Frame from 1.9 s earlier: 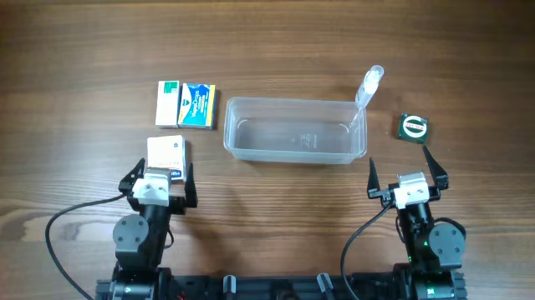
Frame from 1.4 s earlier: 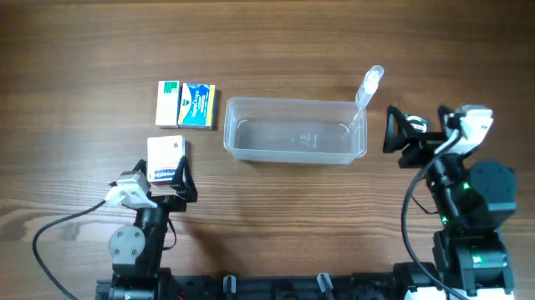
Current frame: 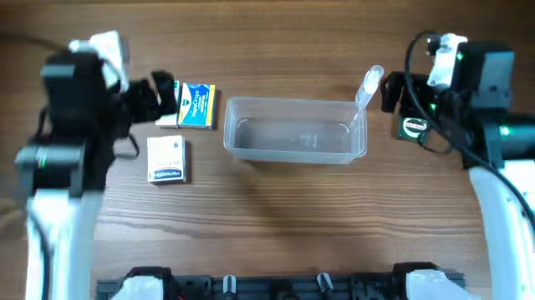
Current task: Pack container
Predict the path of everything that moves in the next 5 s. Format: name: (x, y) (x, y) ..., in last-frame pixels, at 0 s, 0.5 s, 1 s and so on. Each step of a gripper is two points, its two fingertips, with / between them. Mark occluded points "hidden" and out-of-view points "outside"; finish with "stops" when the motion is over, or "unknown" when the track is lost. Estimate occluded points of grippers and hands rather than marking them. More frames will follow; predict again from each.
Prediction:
small white bottle with clear cap: (369, 87) (369, 87) (369, 87) (369, 87) (369, 87) (369, 87) (369, 87) (367, 87) (363, 88) (362, 103) (356, 115)
left gripper: (142, 81)/(166, 73) (162, 62)/(182, 57) (172, 60)/(191, 57) (175, 62)/(193, 59) (175, 62)/(193, 59) (175, 62)/(193, 59) (176, 62)/(191, 60) (172, 62)/(184, 61) (158, 62)/(171, 60) (150, 62)/(164, 59) (150, 62)/(164, 59)
right gripper: (385, 81)/(408, 82) (375, 69)/(397, 71) (361, 65)/(383, 68) (358, 72)/(380, 76) (356, 77)/(379, 81) (357, 80)/(378, 83) (359, 81)/(378, 85) (360, 84)/(376, 87) (358, 89)/(375, 93) (356, 105)/(374, 109) (348, 113)/(366, 117)

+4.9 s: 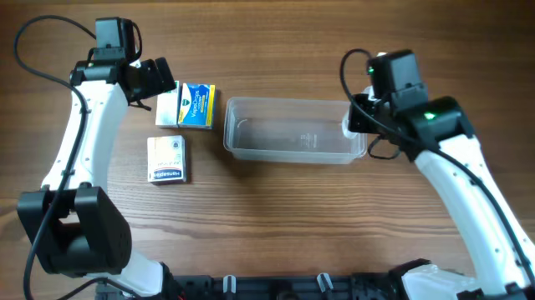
small white bottle with clear cap: (358, 113) (349, 119) (346, 124) (347, 128) hidden hidden hidden (349, 127) stops
right gripper: (351, 112)/(369, 117) (338, 115)/(357, 120) (334, 119)/(354, 124) (334, 125)/(355, 129) (332, 127)/(355, 131) (329, 127)/(355, 131) (332, 124)/(360, 128) (363, 113)/(390, 118) (410, 121)/(437, 128) (396, 113)/(427, 120) (394, 122)/(429, 127)

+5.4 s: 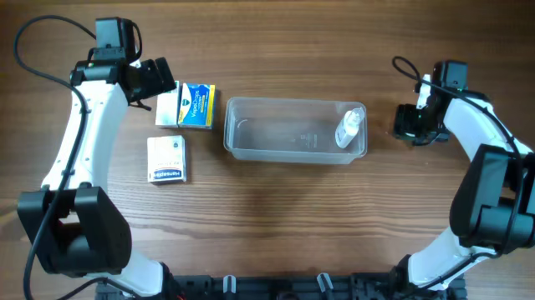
small dark green box with white ring: (413, 128) (413, 128) (415, 122) (377, 105) (318, 119) hidden hidden hidden (324, 138) stops
right gripper: (397, 122)/(427, 127) (399, 123)/(426, 128) (401, 118)/(429, 122) (365, 107)/(394, 110) (304, 128)/(333, 128) (302, 133)/(331, 134) (307, 131)/(336, 132) (307, 132)/(337, 133) (306, 133)/(338, 134) (298, 127)/(329, 128) (292, 129)/(315, 130)

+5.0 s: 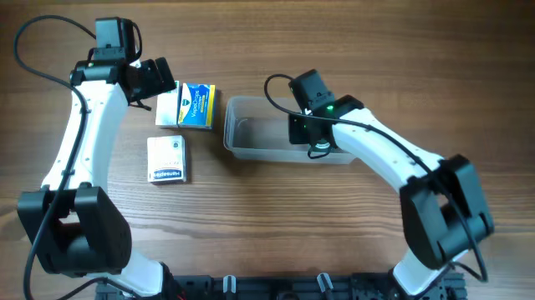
left gripper: (150, 62)/(164, 59) (150, 62)/(164, 59) (150, 62)/(164, 59) (150, 62)/(164, 59) (150, 62)/(164, 59) (150, 62)/(164, 59) (150, 62)/(164, 59) (150, 62)/(164, 59) (152, 70)/(167, 67) (152, 100)/(176, 96) (149, 141)/(185, 134)
right gripper: (292, 129)/(315, 130) (292, 133)/(313, 133) (293, 133)/(314, 133) (294, 133)/(315, 133) (296, 133)/(315, 133) (317, 108)/(339, 110) (385, 103)/(405, 111) (418, 103)/(436, 113) (406, 98)/(423, 107) (398, 96)/(414, 104) (398, 96)/(414, 104)

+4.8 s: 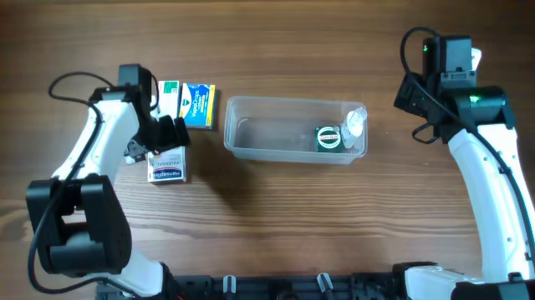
white Hansaplast box: (166, 159) (168, 160) (168, 157) (173, 124) (205, 108) (254, 117) (257, 126) (254, 130) stops
left gripper: (150, 133)/(183, 125) (148, 153)/(189, 148) (148, 151)/(185, 145) (152, 117)/(187, 111) (185, 100)/(220, 96) (236, 108)/(272, 109) (241, 115)/(277, 117) (238, 113)/(269, 114) (239, 111)/(270, 112) (241, 118)/(273, 119) (243, 122)/(273, 123)

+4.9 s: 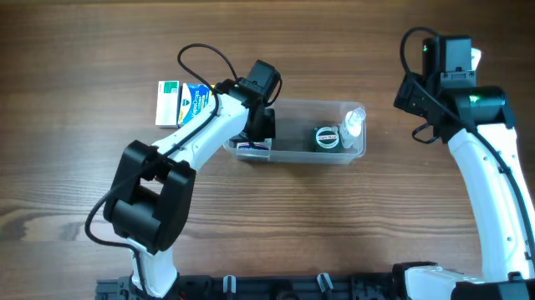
blue and yellow VapoDrops box: (197, 106) (197, 106) (197, 106) (197, 106) (197, 106) (197, 106) (197, 106) (197, 106) (197, 106) (193, 90) (212, 77)
left gripper: (243, 122)/(273, 123) (236, 116)/(266, 117) (204, 90)/(235, 89) (180, 84)/(213, 82) (177, 91)/(213, 91) (179, 98)/(217, 98) (179, 100)/(217, 100) (180, 110)/(217, 110) (181, 110)/(214, 110) (176, 96)/(210, 95) (192, 87)/(228, 86)

